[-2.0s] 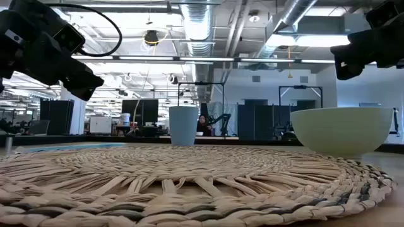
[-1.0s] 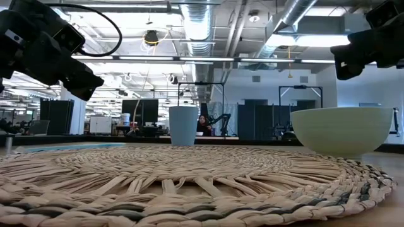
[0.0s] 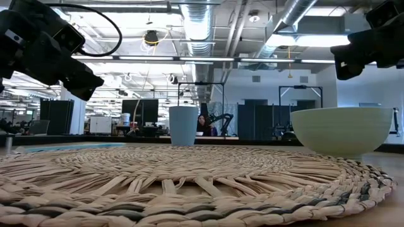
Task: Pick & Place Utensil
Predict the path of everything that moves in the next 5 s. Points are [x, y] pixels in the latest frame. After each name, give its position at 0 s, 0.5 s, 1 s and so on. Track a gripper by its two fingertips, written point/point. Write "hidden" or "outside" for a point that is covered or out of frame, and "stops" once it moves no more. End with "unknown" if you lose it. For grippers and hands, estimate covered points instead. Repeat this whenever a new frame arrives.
robot's left gripper: [104, 83]/[86, 69] [104, 82]/[86, 69] [104, 82]/[86, 69] [104, 82]/[86, 69] [106, 77]/[88, 63] [115, 51]/[99, 36] [125, 41]/[115, 25] [129, 47]/[121, 35] stops
robot's right gripper: [347, 39]/[332, 49] [347, 39]/[332, 49] [347, 39]/[332, 49] [347, 39]/[332, 49] [346, 29]/[330, 41] [338, 16]/[326, 29] [313, 21]/[306, 35] [279, 38]/[277, 48] [295, 86]/[297, 91] [309, 117]/[313, 117] [315, 136]/[317, 135]

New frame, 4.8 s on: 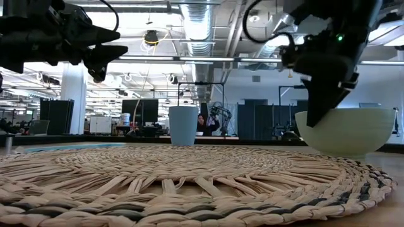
pale green bowl: [346, 132] [334, 128] [316, 119] [285, 103] [254, 90] [233, 83] [213, 77] [198, 77] [193, 90] [187, 99] [181, 105]
robot's right gripper: [311, 127]/[315, 126] [315, 136]/[315, 136] [298, 119]/[298, 119] [267, 96]/[267, 97] [241, 73]/[241, 73] [227, 52]/[227, 52] [196, 37]/[196, 37] [187, 53]/[187, 54] [182, 81]/[182, 82] [181, 85]/[182, 92] [182, 80]/[184, 94]

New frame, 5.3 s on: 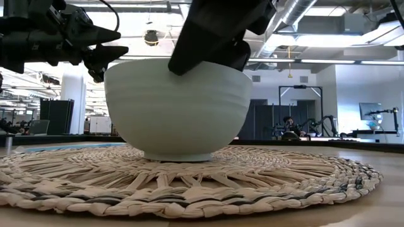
robot's left gripper: [130, 50]/[122, 38] [130, 51]/[123, 38] [130, 52]/[123, 40] [131, 23]/[120, 6] [157, 12]/outside outside outside outside stops
robot's right gripper: [177, 68]/[182, 89] [182, 37]/[187, 62] outside/[213, 8] outside [269, 43]/[264, 52] [284, 68]/[278, 71] [328, 66]/[319, 71] [402, 70]/[394, 74] outside outside outside

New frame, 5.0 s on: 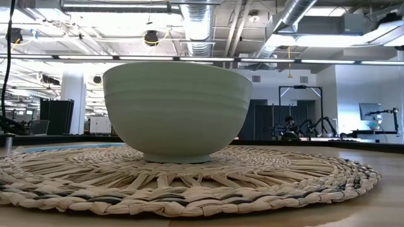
iridescent metal spoon: hidden hidden hidden hidden hidden hidden hidden hidden [359, 103] [290, 37] [232, 44]
robot's left gripper: outside outside outside outside outside outside outside outside outside [119, 2]/outside [133, 44]/[131, 43]
robot's right gripper: outside outside outside outside outside outside outside outside outside [300, 18]/[302, 20] [220, 8]/[223, 12]

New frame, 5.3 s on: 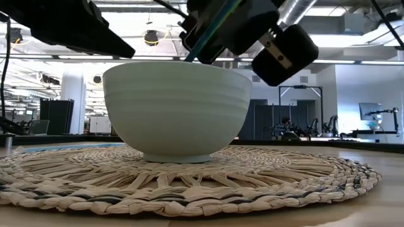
iridescent metal spoon: [198, 48] [204, 57] [206, 60] [211, 64] [214, 67] stops
robot's left gripper: [135, 51]/[135, 50] [135, 58]/[135, 58] [145, 80]/[145, 80] [148, 80]/[148, 80] [148, 79]/[148, 79] [149, 77]/[149, 77] [156, 60]/[156, 60] outside outside [174, 12]/[174, 9] outside
robot's right gripper: [204, 33]/[208, 35] [205, 53]/[208, 56] [200, 61]/[204, 64] [195, 62]/[203, 68] [194, 63]/[202, 70] [169, 36]/[173, 41] [164, 8]/[166, 14] outside outside/[282, 2] [274, 17]/[275, 18] [277, 13]/[277, 14]

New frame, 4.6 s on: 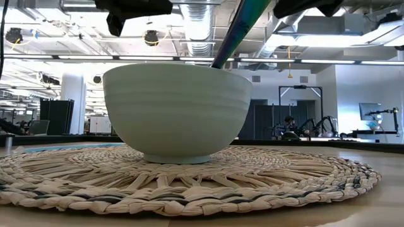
robot's left gripper: [173, 9]/[173, 7] outside [56, 49]/[56, 46] outside outside outside outside outside outside outside outside
robot's right gripper: [275, 14]/[275, 15] [278, 11]/[278, 12] [280, 8]/[280, 9] [277, 1]/[277, 2] outside/[290, 1] [276, 11]/[276, 13] stops

